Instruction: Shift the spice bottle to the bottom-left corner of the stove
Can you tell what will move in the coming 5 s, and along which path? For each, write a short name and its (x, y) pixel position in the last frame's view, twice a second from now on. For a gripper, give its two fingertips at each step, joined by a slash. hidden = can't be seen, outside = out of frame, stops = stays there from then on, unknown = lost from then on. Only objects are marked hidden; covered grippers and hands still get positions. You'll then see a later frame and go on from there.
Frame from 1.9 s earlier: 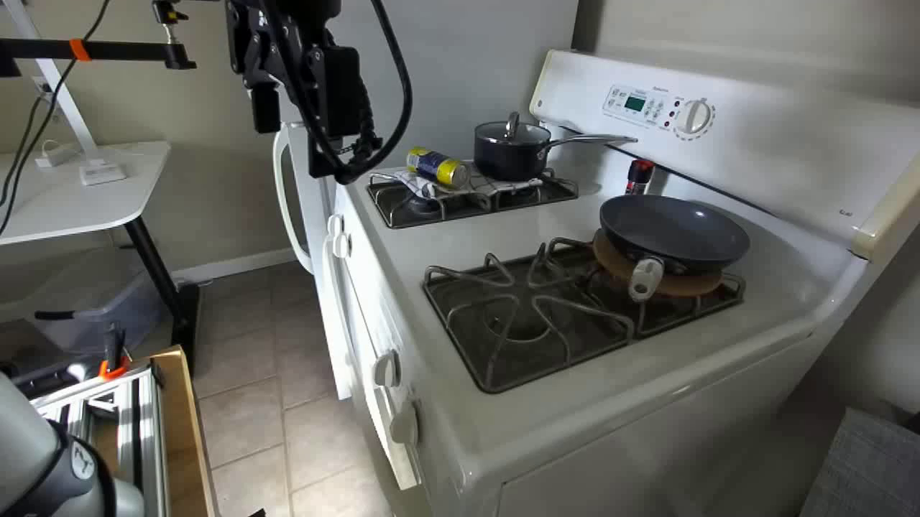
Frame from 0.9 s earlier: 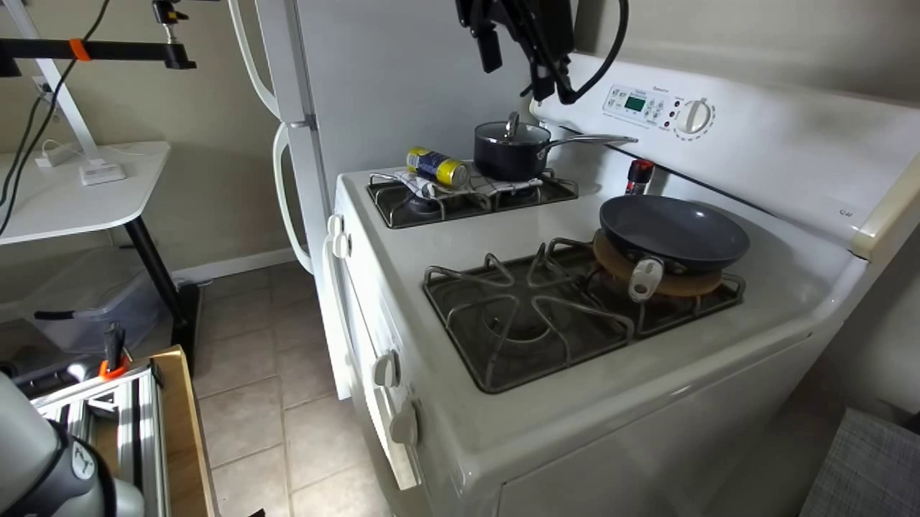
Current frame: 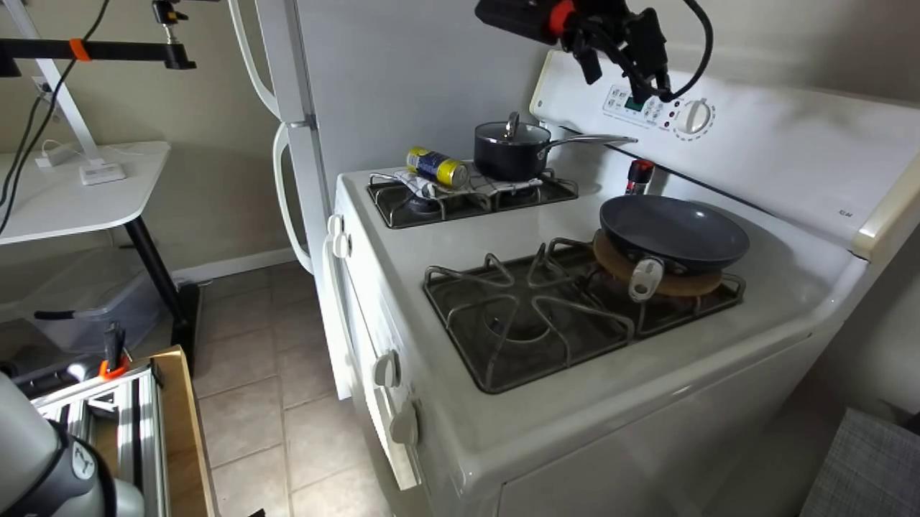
gripper: (644, 99)/(597, 82) (669, 107)/(624, 90) (655, 129)/(612, 114) (641, 166)/(599, 157) (652, 158)/(611, 149) (653, 173)/(614, 162) (657, 173)/(623, 160) (663, 169)/(632, 158) (658, 171)/(635, 164) (649, 189)/(623, 179) (642, 188)/(633, 185)

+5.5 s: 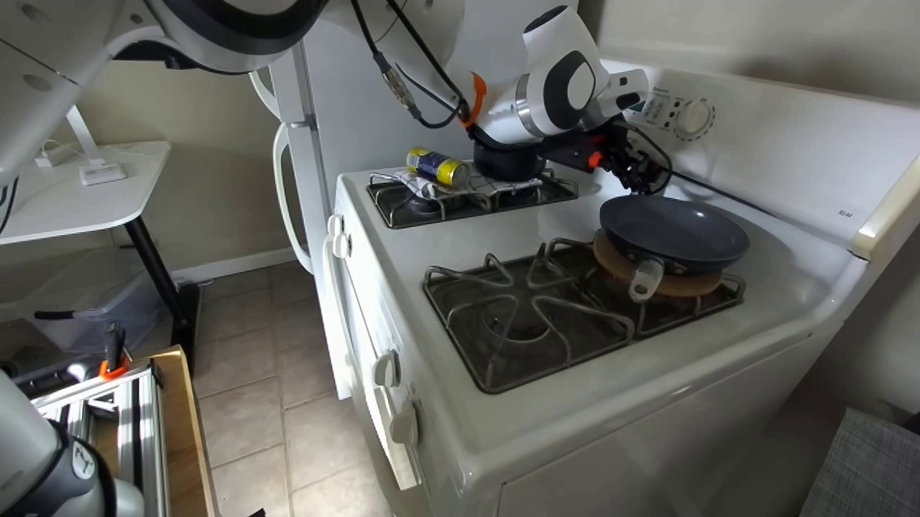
spice bottle with black cap: (638, 190) (640, 190) (643, 190) (646, 190) (648, 190) (647, 190) (648, 191) (644, 190) (621, 176) (594, 161) (531, 140)
gripper: (636, 187)/(632, 186) (652, 178)/(626, 172) (663, 180)/(627, 173) (662, 180)/(642, 174) (658, 178)/(643, 174) (666, 175)/(634, 166) (672, 185)/(642, 174) (661, 186)/(646, 179) (642, 161)/(626, 155) (616, 144)/(598, 140) (552, 124)/(532, 122)

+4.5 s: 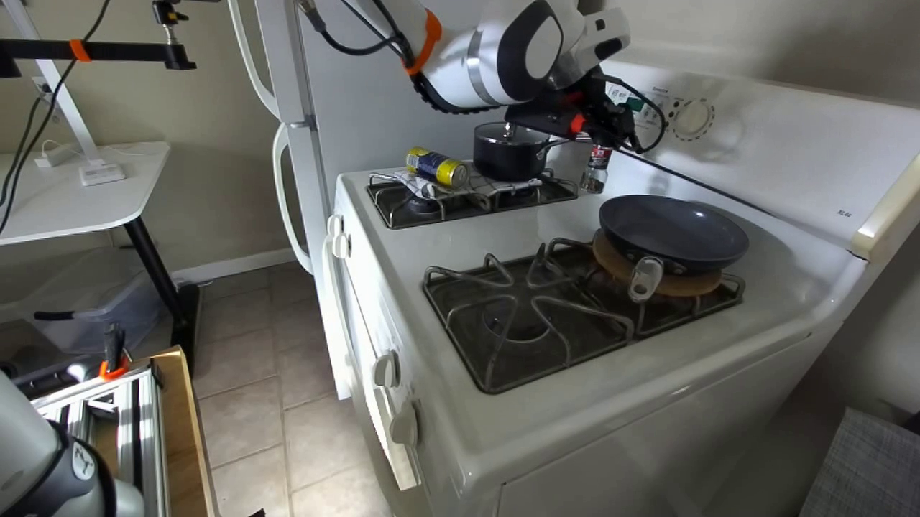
spice bottle with black cap: (598, 162) (536, 142) (507, 124) (472, 97) (438, 88) (410, 90) (381, 93) (371, 114) (379, 134) (384, 143) (386, 149)
gripper: (619, 145)/(601, 141) (557, 126)/(537, 123) (522, 100)/(501, 97) (499, 83)/(478, 82) (426, 44)/(405, 46) (398, 66)/(377, 67) (385, 71)/(365, 72) (379, 93)/(359, 94) (387, 117)/(369, 119) (388, 126)/(370, 129) (391, 125)/(374, 128)

